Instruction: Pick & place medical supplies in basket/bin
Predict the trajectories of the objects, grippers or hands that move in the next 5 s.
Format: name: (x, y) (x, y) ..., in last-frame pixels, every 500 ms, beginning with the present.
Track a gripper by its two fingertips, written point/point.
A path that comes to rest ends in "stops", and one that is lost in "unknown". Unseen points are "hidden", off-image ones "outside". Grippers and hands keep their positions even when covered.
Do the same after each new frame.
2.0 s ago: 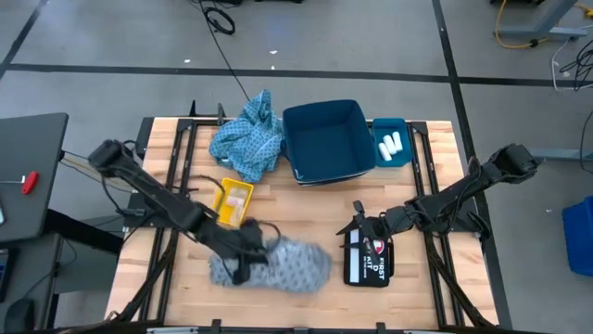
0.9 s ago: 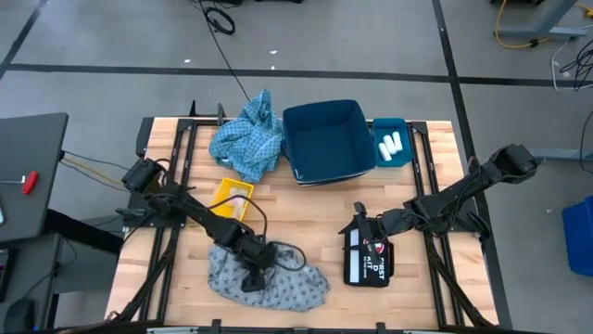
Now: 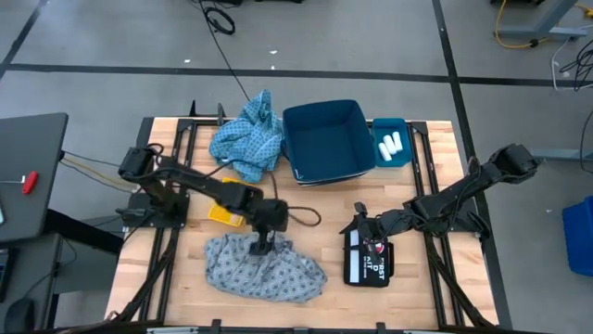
gray patterned hospital gown: (264, 268) (264, 268) (265, 265) (265, 267) (265, 270) (264, 272) (266, 280) (266, 286) (280, 276) (291, 239) (302, 183)
robot's left gripper: (278, 227)/(273, 249) (278, 233)/(271, 251) (280, 226)/(273, 242) (276, 243)/(267, 251) (275, 246)/(265, 253) (274, 254)/(265, 267) (279, 264)/(270, 283) (277, 284)/(276, 286) (288, 266)/(287, 269) (290, 233)/(290, 236) (294, 174)/(294, 177)

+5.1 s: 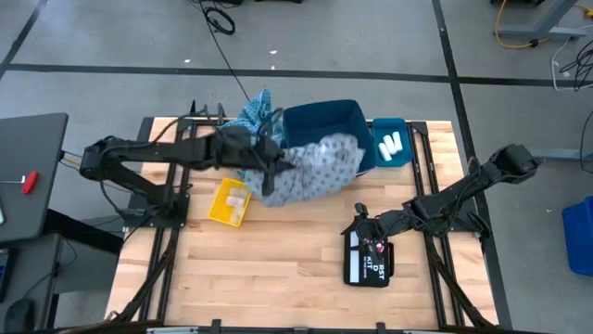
gray patterned hospital gown: (306, 171) (324, 144) (340, 127) (323, 137) (326, 145) stops
blue patterned hospital gown: (248, 139) (248, 139) (248, 139) (246, 139) (244, 140) (244, 140) (243, 140) (243, 140) (241, 141) (239, 142) (237, 144)
robot's left gripper: (297, 163)/(297, 166) (315, 133)/(316, 135) (334, 117)/(334, 119) (321, 128)/(321, 130) (325, 131)/(325, 146) (308, 144)/(307, 161) (270, 128)/(275, 146) (257, 134)/(265, 151) (257, 142)/(266, 160) (259, 150)/(266, 164) (257, 149)/(259, 152)

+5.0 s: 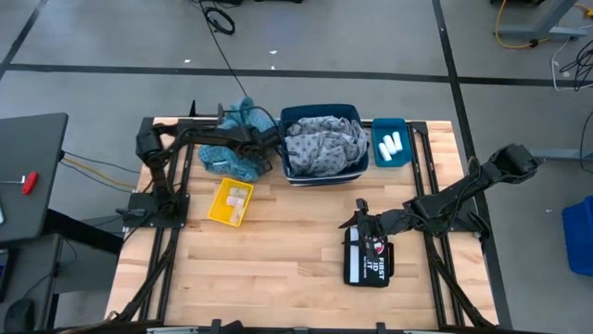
blue patterned hospital gown: (237, 144) (269, 130) (300, 116) (316, 129) (321, 140) (321, 140) (322, 142) (323, 146) stops
robot's left gripper: (257, 149)/(259, 152) (258, 120)/(260, 123) (298, 116)/(299, 120) (324, 147)/(323, 151) (328, 155)/(327, 166) (328, 137)/(327, 159) (332, 127)/(332, 127) (327, 154)/(327, 154) (333, 154)/(333, 154) (334, 149)/(334, 149) (299, 176)/(299, 176)

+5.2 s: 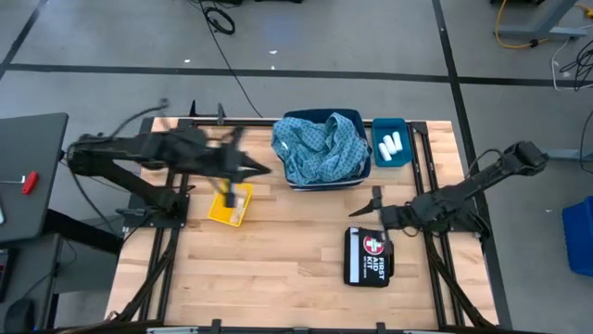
robot's left gripper: (273, 170)/(273, 170) (247, 207)/(247, 207) (236, 232)/(236, 232) (240, 223)/(240, 223) (244, 209)/(244, 209) (248, 181)/(248, 182) (247, 179)/(247, 179) (243, 190)/(243, 190) (234, 188)/(234, 189) (232, 201)/(232, 202) (232, 200)/(232, 200)
robot's right gripper: (350, 234)/(347, 217) (363, 242)/(358, 225) (369, 251)/(363, 235) (381, 253)/(373, 238) (379, 237)/(374, 223) (366, 210)/(365, 203) (363, 209)/(362, 203) (363, 210)/(363, 204) (363, 210)/(363, 204) (363, 211)/(362, 205) (365, 207)/(364, 201)

